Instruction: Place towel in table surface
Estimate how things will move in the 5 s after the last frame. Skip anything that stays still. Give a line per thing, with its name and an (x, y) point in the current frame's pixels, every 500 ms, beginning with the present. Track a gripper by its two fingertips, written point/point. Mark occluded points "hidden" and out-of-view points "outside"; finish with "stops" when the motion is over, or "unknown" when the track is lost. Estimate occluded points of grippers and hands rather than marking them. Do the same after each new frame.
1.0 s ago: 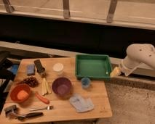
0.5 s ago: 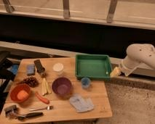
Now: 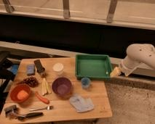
robot's right gripper: (112, 77)/(127, 75) (112, 77)/(127, 75) (112, 77)/(127, 75) (108, 79)/(122, 77) (99, 83)/(112, 80) (92, 87)/(104, 84) (88, 93)/(100, 89) (88, 93)/(100, 90) (81, 98)/(93, 94) (77, 102)/(89, 97) (73, 99)/(85, 94)

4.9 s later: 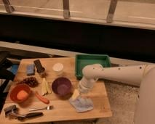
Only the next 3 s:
light blue-gray towel: (82, 104) (82, 104) (82, 104) (85, 102) (88, 100) (90, 99) (91, 101)
robot's right gripper: (75, 100)/(86, 95) (72, 99)/(84, 93) (71, 101)/(82, 95) (76, 99)/(79, 97) (81, 94)/(82, 94) (88, 87)/(89, 87) (89, 89)/(90, 89)

